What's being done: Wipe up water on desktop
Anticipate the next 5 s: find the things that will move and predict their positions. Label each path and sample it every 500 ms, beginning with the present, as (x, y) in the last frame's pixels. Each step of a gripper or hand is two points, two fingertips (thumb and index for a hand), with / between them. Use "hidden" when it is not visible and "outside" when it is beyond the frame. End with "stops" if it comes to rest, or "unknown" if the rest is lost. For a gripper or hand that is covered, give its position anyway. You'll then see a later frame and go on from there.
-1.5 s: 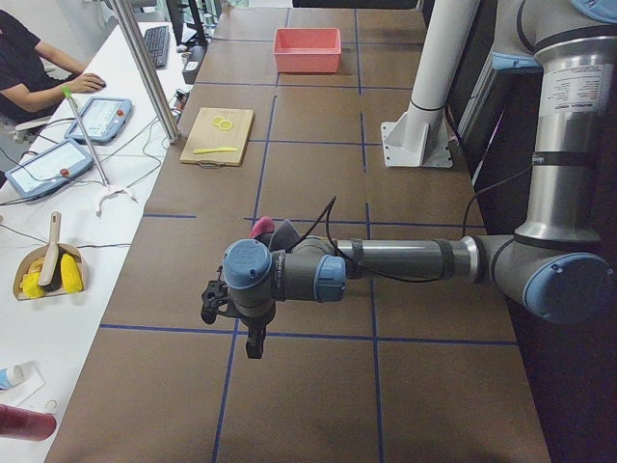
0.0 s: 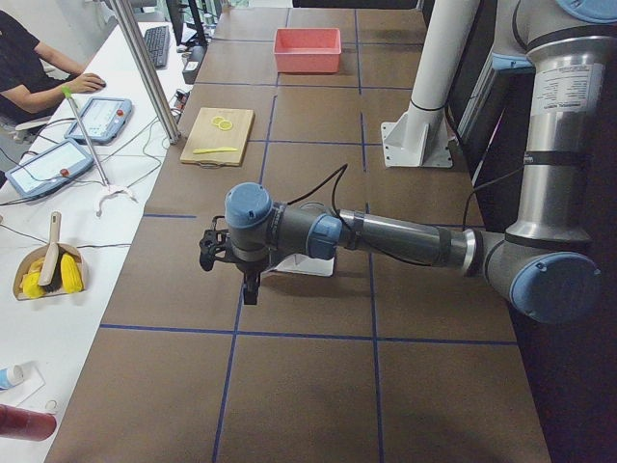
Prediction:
grey and pink cloth: (275, 246) (275, 246) (275, 246) (275, 246) (275, 246) (275, 246) (275, 246) (275, 246) (275, 246) (274, 245) (265, 230)
robot's left gripper: (253, 300)/(256, 266) (261, 261)/(263, 231) (261, 246)/(264, 218) (245, 246)/(248, 220) (246, 245)/(248, 222) (253, 241)/(254, 219) (251, 243)/(253, 221) (251, 247)/(253, 225) (252, 245)/(253, 229) (253, 238)/(253, 236) (247, 235)/(247, 234)

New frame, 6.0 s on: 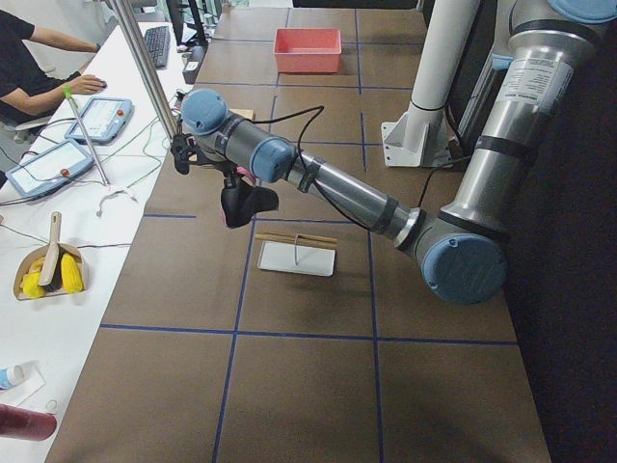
grey and pink cloth: (247, 198) (252, 176) (257, 155) (270, 141) (283, 127) (296, 112) (301, 109) (306, 106) (310, 104) stops
hand on the left: (97, 79)/(107, 85) (97, 79)/(107, 85) (97, 79)/(107, 85) (90, 77)/(99, 83) (83, 75)/(90, 82) (75, 73)/(82, 80) (71, 74)/(78, 80) (67, 75)/(75, 81) (63, 75)/(71, 81) (63, 82)/(70, 88) (63, 91)/(70, 95)
robot's left gripper: (234, 178)/(234, 177) (234, 143)/(234, 142) (246, 129)/(246, 129) (262, 114)/(262, 113) (279, 105)/(279, 104) (292, 91)/(292, 90) (303, 83)/(303, 83) (308, 81)/(308, 80) stops
robot's right gripper: outside (290, 7)/(289, 2) (283, 29)/(279, 25) (298, 63)/(287, 56) (318, 85)/(304, 79) (325, 90)/(308, 84) (323, 89)/(306, 84) (323, 91)/(305, 85) (324, 93)/(307, 87) (322, 94)/(311, 90) (318, 93)/(317, 93)

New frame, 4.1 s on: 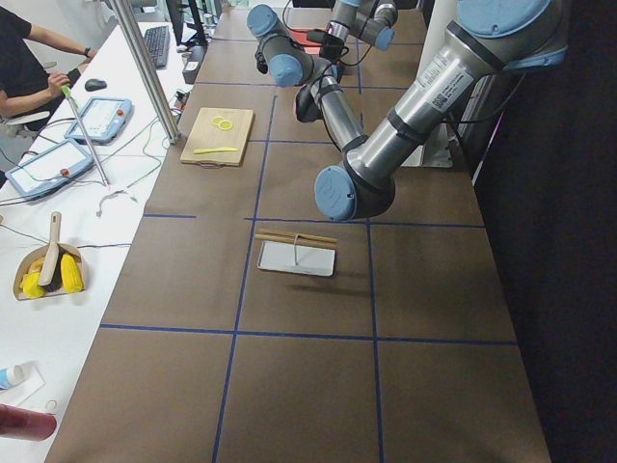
grey and pink cloth: (310, 103) (310, 104) (310, 104) (313, 106) (316, 109) (315, 110) (314, 102) (313, 93) (317, 84) (326, 79) (336, 87)
hand on the left: (63, 75)/(70, 81) (63, 83)/(70, 88) (64, 92)/(70, 96) stops
robot's left gripper: (309, 80)/(309, 79) (309, 82)/(309, 81) (309, 81)/(309, 80) (309, 81)/(309, 80) (308, 89)/(309, 69) (305, 91)/(306, 67) (294, 95)/(295, 69) (271, 108)/(273, 84) (259, 126)/(265, 105) (252, 143)/(260, 123) (250, 151)/(259, 130)
robot's right gripper: (325, 93)/(308, 87) (322, 94)/(312, 91) (318, 93)/(317, 93) (318, 93)/(318, 93) (319, 91)/(319, 91) (319, 90)/(319, 90) (321, 78)/(320, 78) (312, 71)/(311, 71) (311, 62)/(311, 62) (325, 62)/(325, 62) (334, 77)/(334, 77)

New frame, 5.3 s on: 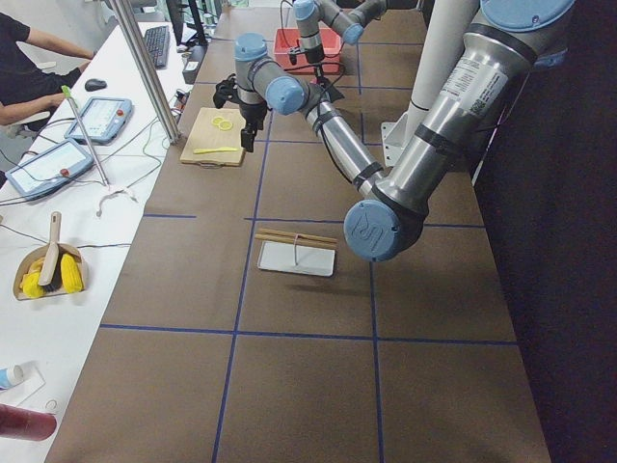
grey and pink cloth: (324, 95) hidden hidden hidden (314, 105) (328, 109) (339, 111) (316, 104) (298, 88) (286, 64) (278, 44)
robot's left gripper: (250, 152)/(259, 131) (250, 152)/(259, 132) (250, 153)/(260, 133) (251, 157)/(260, 136) (249, 160)/(258, 139) (248, 164)/(258, 144) (246, 176)/(256, 156) (228, 217)/(244, 195) (208, 268)/(229, 243) (202, 299)/(223, 271) (205, 316)/(227, 287)
robot's right gripper: (323, 88)/(323, 87) (299, 84)/(299, 84) (280, 74)/(281, 74) (288, 86)/(288, 85) (312, 101)/(312, 101) (341, 107)/(342, 107) (336, 104)/(336, 103) (312, 94)/(312, 94) (290, 84)/(290, 84) (272, 58)/(272, 58) (285, 18)/(286, 18)

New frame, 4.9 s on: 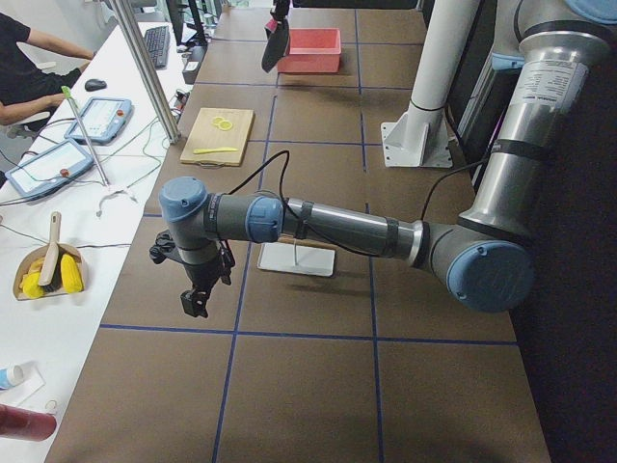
grey and pink cloth: (276, 44) (286, 44) (296, 44) (304, 44) stops
robot's left gripper: (205, 315)/(226, 285) (206, 318)/(227, 288) (212, 327)/(232, 296) (227, 343)/(245, 311) (238, 357)/(255, 324) (249, 358)/(262, 323) (249, 351)/(259, 315) (256, 346)/(264, 310) (257, 344)/(265, 308) (258, 347)/(266, 311) (262, 355)/(268, 318)
robot's right gripper: (282, 27)/(282, 27) outside outside outside outside outside outside stops

